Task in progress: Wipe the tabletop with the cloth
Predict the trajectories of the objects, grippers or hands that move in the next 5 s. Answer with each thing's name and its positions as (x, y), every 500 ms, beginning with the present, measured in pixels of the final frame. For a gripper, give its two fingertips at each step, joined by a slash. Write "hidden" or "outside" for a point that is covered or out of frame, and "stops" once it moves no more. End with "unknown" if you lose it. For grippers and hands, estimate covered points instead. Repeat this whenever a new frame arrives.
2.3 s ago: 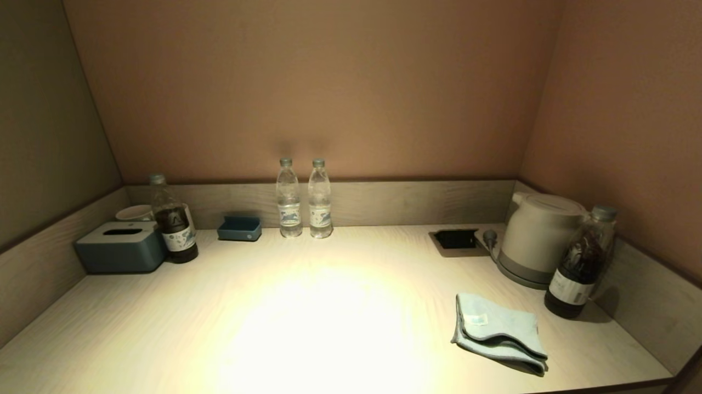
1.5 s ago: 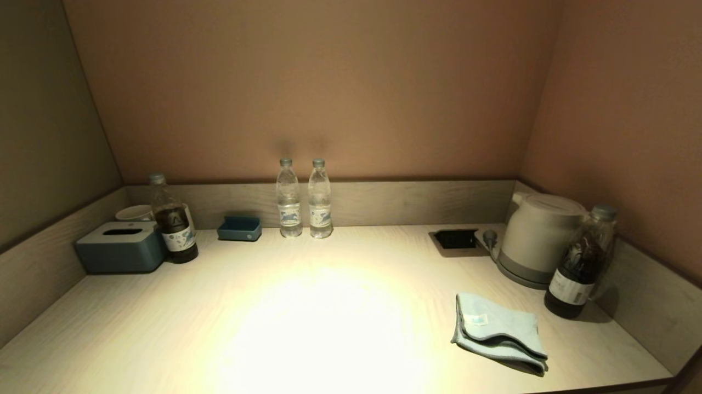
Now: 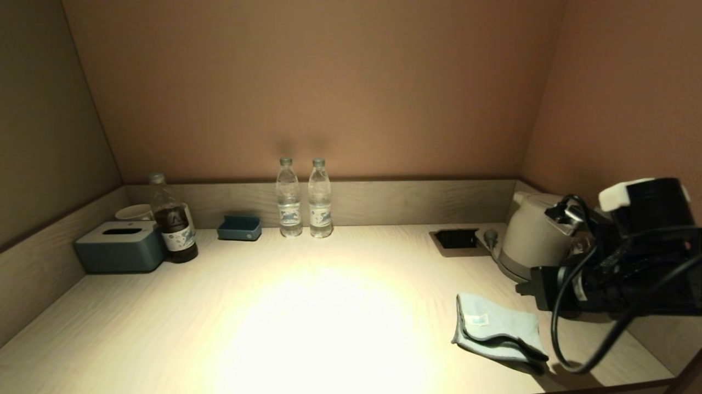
light blue cloth: (499, 333) (499, 333) (499, 333) (499, 333) (499, 333) (499, 333) (498, 333) (492, 317) (448, 282) (399, 272) (373, 291)
robot's right gripper: (512, 283)/(512, 283) (492, 298)/(496, 298) (484, 305)/(516, 304) (483, 312)/(529, 309) (466, 319)/(514, 314) (464, 318)/(509, 315) (484, 321)/(486, 321) (483, 303)/(483, 303) (438, 266)/(439, 265) (389, 257)/(389, 256) (359, 277)/(360, 277)

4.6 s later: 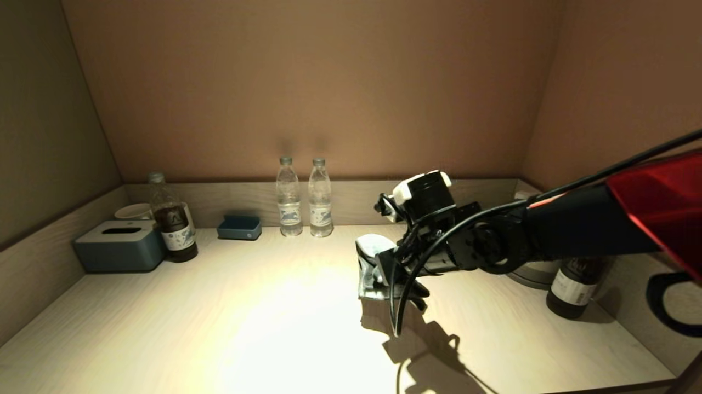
light blue cloth: (389, 273) (369, 296) (356, 304) (340, 305) (316, 296) (308, 283) (329, 267) (356, 256) (347, 268) (302, 302) (271, 326)
robot's right gripper: (383, 259)/(383, 259) (358, 281)/(359, 281) (348, 298)/(348, 298) (332, 303)/(332, 303) (305, 301)/(306, 301) (301, 276)/(302, 276) (320, 267)/(320, 267) (358, 249)/(358, 249) (343, 256)/(344, 256) (296, 291)/(297, 291) (260, 306)/(260, 306)

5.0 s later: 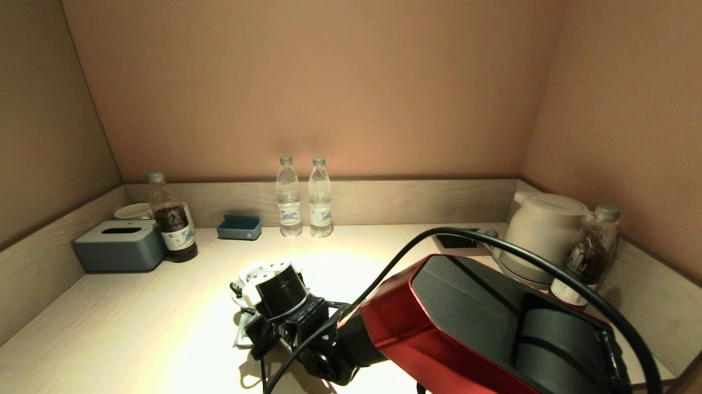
light blue cloth: (271, 326) (286, 294) (310, 271) (338, 257) (351, 251) (351, 253) (336, 260) (316, 268) (303, 279) (289, 304) (267, 344)
robot's right gripper: (260, 306)/(260, 306) (274, 278)/(275, 277) (306, 263)/(307, 262) (335, 247)/(336, 247) (348, 243)/(349, 243) (342, 251)/(343, 250) (327, 257)/(328, 257) (308, 264)/(308, 264) (295, 266)/(295, 266) (278, 292)/(279, 292) (255, 324)/(255, 324)

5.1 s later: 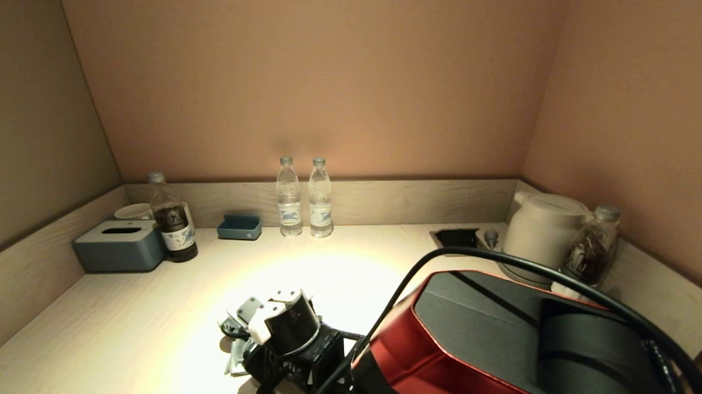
light blue cloth: (264, 349) (274, 333) (300, 319) (329, 312) (363, 319) (378, 328) (327, 339) (295, 334) (273, 358) (257, 376) (334, 321)
robot's right gripper: (252, 329)/(252, 328) (257, 315)/(258, 314) (293, 307)/(293, 307) (328, 287)/(329, 286) (379, 291)/(379, 291) (371, 326)/(371, 325) (314, 319)/(314, 318) (281, 317)/(281, 316) (244, 340)/(245, 339) (252, 346)/(253, 345) (324, 310)/(324, 309)

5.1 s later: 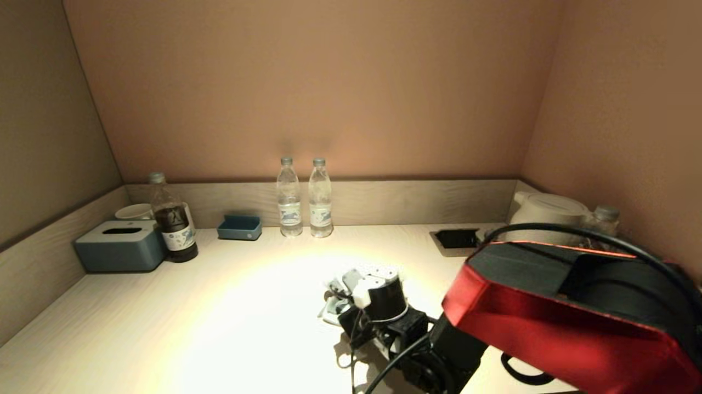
light blue cloth: (354, 306) (402, 267) (452, 252) (500, 267) (514, 282) (551, 327) (552, 328) (563, 330) (572, 332) (575, 334) (578, 335)
robot's right gripper: (347, 294)/(348, 294) (389, 257)/(389, 257) (445, 241)/(446, 241) (495, 254)/(496, 254) (517, 267)/(517, 267) (545, 315)/(546, 316) (548, 316)/(548, 316) (559, 316)/(560, 316) (570, 317)/(571, 317) (575, 317)/(576, 318) (575, 322)/(576, 322)

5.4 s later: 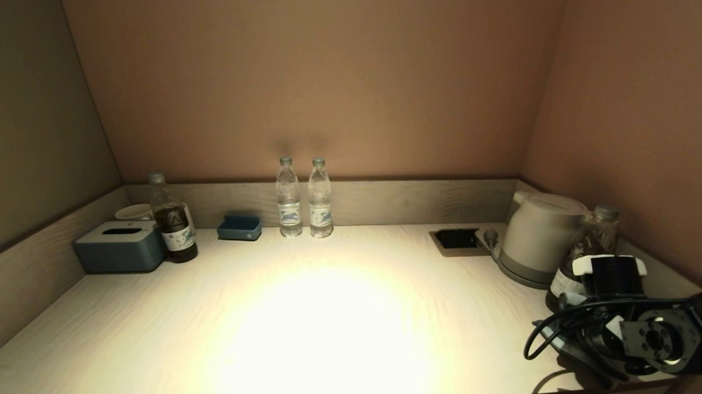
robot's right gripper: (579, 324)/(580, 325) (579, 323)/(580, 324) (559, 318)/(592, 332) (550, 293)/(606, 313) (528, 289)/(595, 306) (519, 296)/(558, 303) (541, 284)/(542, 284) (590, 265)/(591, 265) outside outside outside

